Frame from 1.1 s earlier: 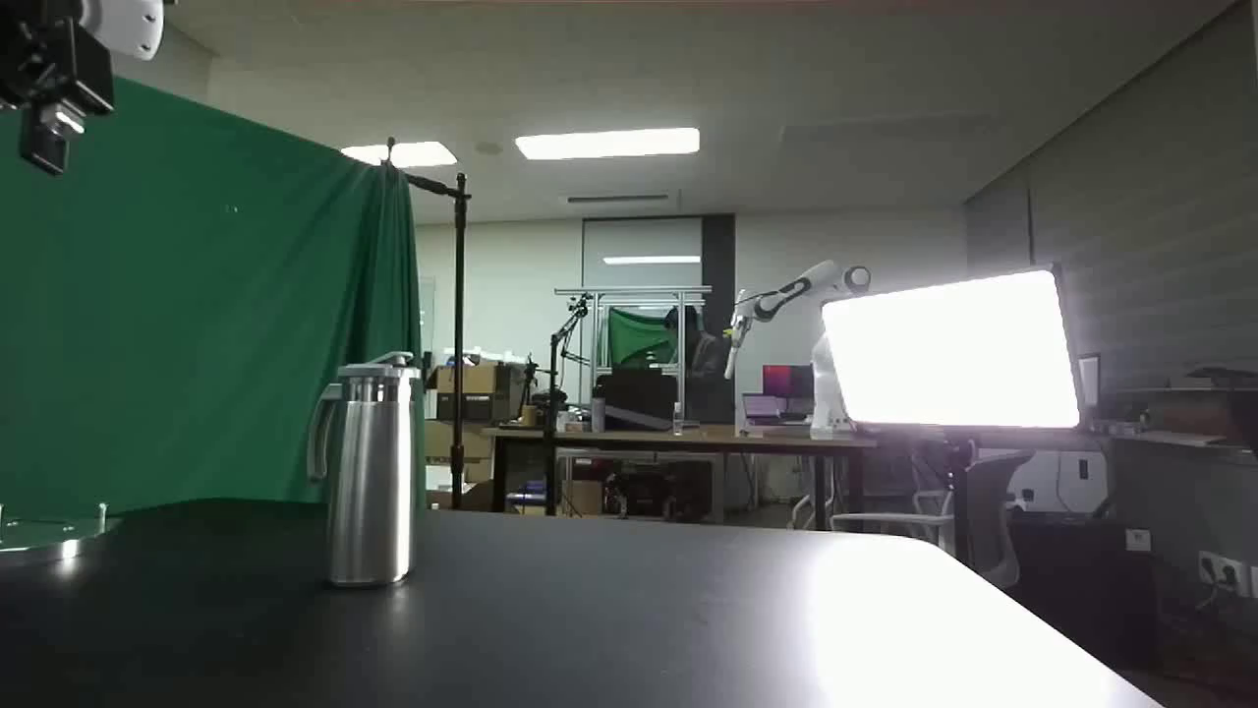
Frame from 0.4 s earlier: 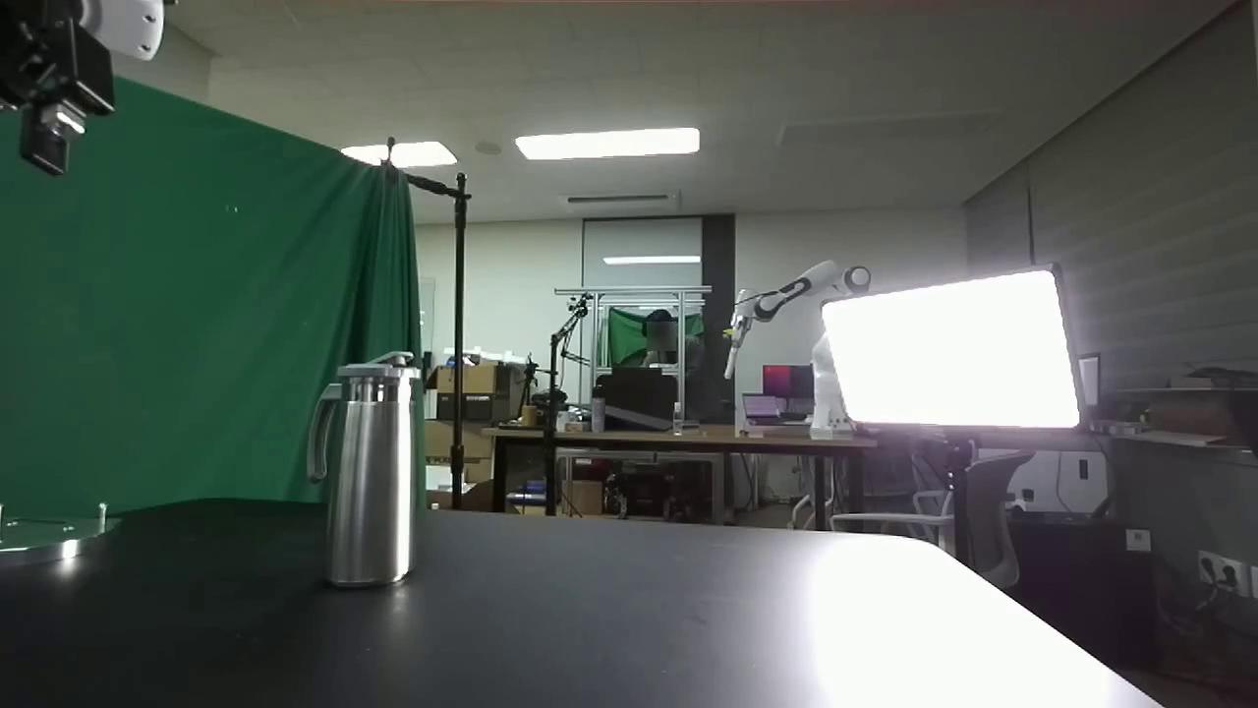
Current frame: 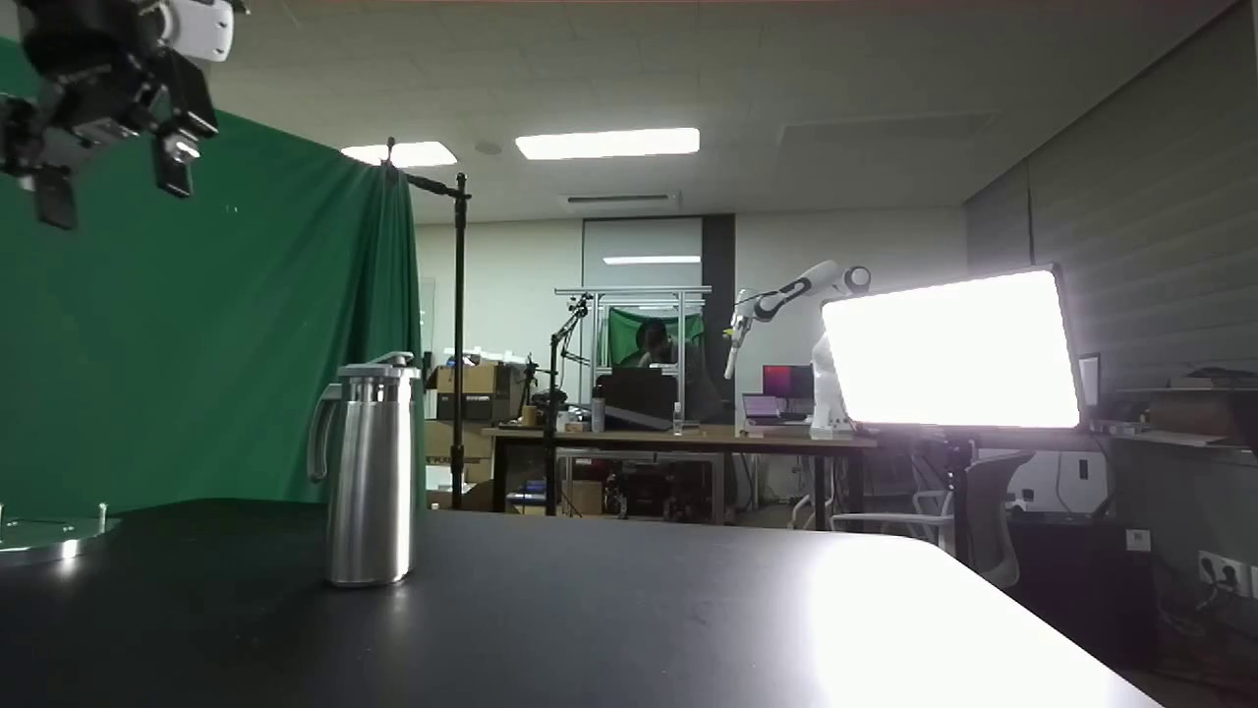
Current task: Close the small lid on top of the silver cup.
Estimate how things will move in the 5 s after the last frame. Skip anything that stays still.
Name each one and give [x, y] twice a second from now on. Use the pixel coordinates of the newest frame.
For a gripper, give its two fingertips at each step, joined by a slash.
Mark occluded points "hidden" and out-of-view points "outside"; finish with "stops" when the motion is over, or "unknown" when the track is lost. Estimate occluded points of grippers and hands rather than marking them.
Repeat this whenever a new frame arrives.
black robot gripper: [175, 193]/[59, 226] [317, 247]/[275, 257] [364, 275]/[349, 278] [374, 286]/[364, 288] [397, 297]/[387, 299] [419, 331]/[409, 333] [409, 341]/[400, 342] [401, 342]/[390, 343] [408, 348]/[398, 350] [422, 367]/[412, 369] [420, 371]/[410, 373]

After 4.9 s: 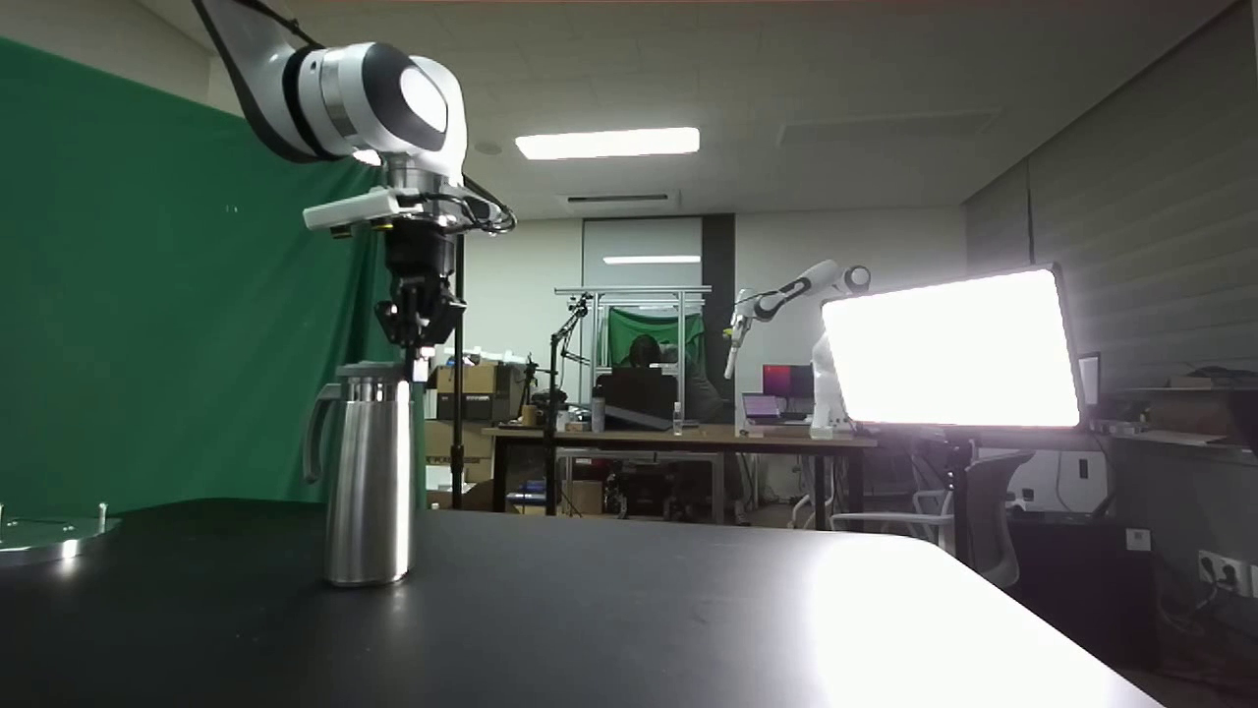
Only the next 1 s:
black robot gripper: [421, 380]/[411, 382] [413, 316]/[400, 318] [389, 273]/[362, 279]

